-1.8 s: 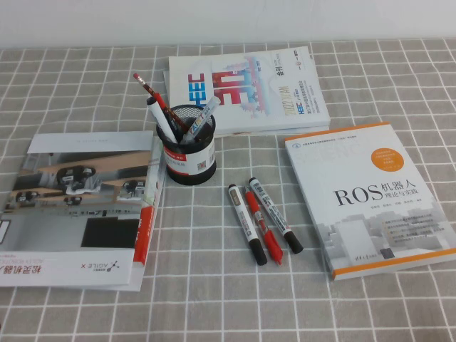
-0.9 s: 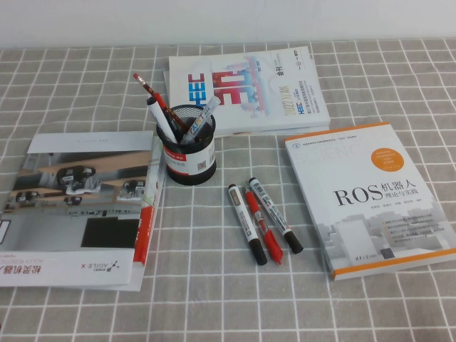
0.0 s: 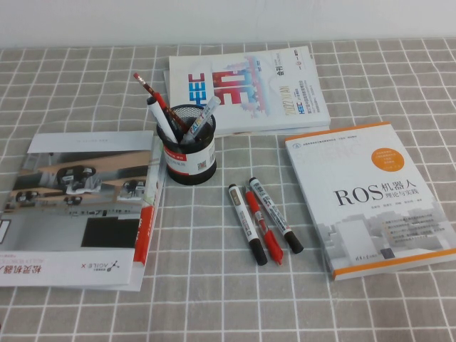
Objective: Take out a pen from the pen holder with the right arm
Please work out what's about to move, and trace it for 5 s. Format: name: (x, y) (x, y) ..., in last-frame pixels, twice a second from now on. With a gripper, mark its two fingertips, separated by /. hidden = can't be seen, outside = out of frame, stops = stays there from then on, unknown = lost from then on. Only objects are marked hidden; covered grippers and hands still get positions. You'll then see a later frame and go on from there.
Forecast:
black robot gripper: outside outside (430, 208)/(431, 192) (325, 201)/(324, 172) (229, 188)/(229, 140) (180, 158)/(202, 135) (172, 148)/(197, 125) (166, 142)/(193, 120) (164, 140)/(190, 120) (167, 141)/(191, 121) (174, 145)/(192, 127)

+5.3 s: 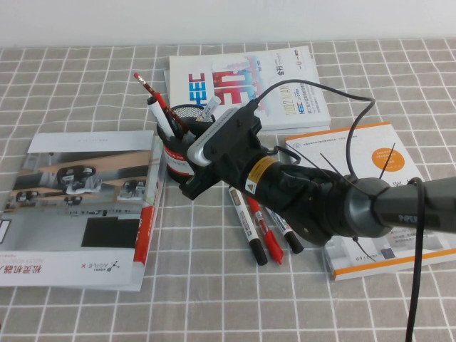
gray pen: (189, 148) (188, 148) (187, 143) (183, 130) (206, 130) (247, 143) (274, 170) (246, 233) (229, 234) (237, 228) (228, 231)
black robot gripper: (178, 143)/(190, 128) (182, 138)/(189, 128) (187, 130)/(193, 119) (183, 115)/(191, 105) (201, 110)/(209, 99) (237, 115)/(242, 102) (259, 133)/(265, 121) (229, 193)/(242, 189) (208, 197)/(221, 191) (214, 194)/(227, 189) (210, 191)/(231, 185)

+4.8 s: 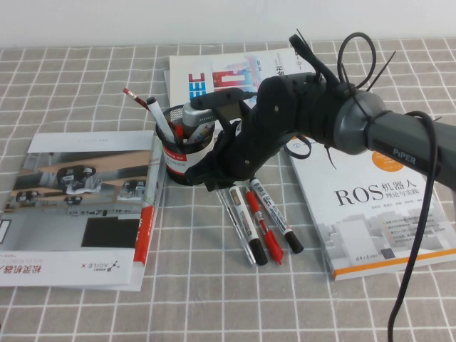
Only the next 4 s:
gray pen: (236, 227) (216, 238) stops
black robot gripper: (212, 190)/(229, 186) (207, 192)/(234, 183) (237, 177)/(264, 176) (353, 246)/(344, 219) outside outside outside outside outside

